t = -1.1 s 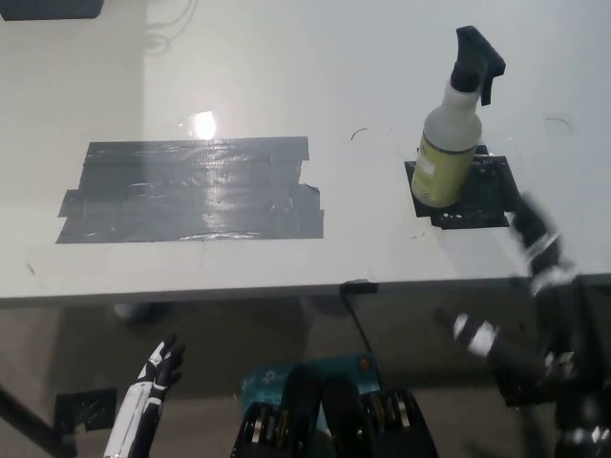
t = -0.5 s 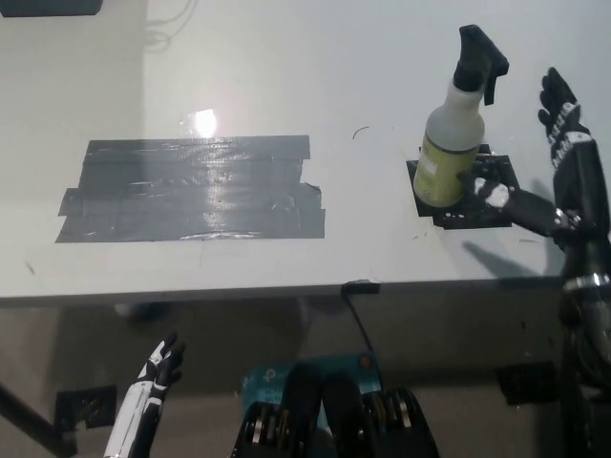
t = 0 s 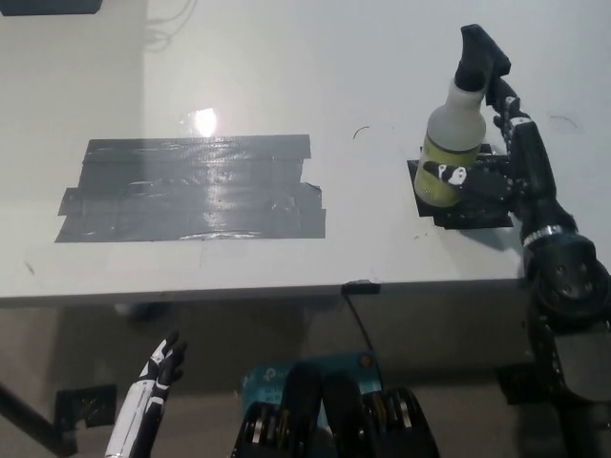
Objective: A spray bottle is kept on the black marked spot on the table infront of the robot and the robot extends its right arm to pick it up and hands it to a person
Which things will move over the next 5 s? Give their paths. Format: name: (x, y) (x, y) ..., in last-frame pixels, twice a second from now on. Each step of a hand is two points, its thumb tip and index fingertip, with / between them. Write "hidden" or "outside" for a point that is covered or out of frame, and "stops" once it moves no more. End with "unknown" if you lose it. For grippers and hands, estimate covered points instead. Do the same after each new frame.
spray bottle with yellow-green label: (454, 131) (454, 131) (449, 126) (441, 120) (428, 111) (373, 90) (323, 116) (305, 133) hidden hidden hidden
left robot hand: (165, 341)/(177, 333) (166, 334)/(178, 326) (166, 332)/(178, 324) (166, 328)/(177, 321) (165, 325)/(177, 318) (165, 325)/(177, 317) (166, 324)/(177, 316) (167, 323)/(179, 315) (167, 321)/(179, 313) (167, 321)/(180, 313) (168, 334)/(179, 327)
right robot hand: (425, 166)/(495, 77) (408, 152)/(480, 87) (403, 147)/(470, 91) (399, 134)/(464, 92) (386, 109)/(454, 78) (327, 75)/(404, 42) (278, 100)/(344, 61) (264, 115)/(320, 79) (294, 111)/(343, 25) (376, 150)/(440, 42) (453, 381)/(506, 266)

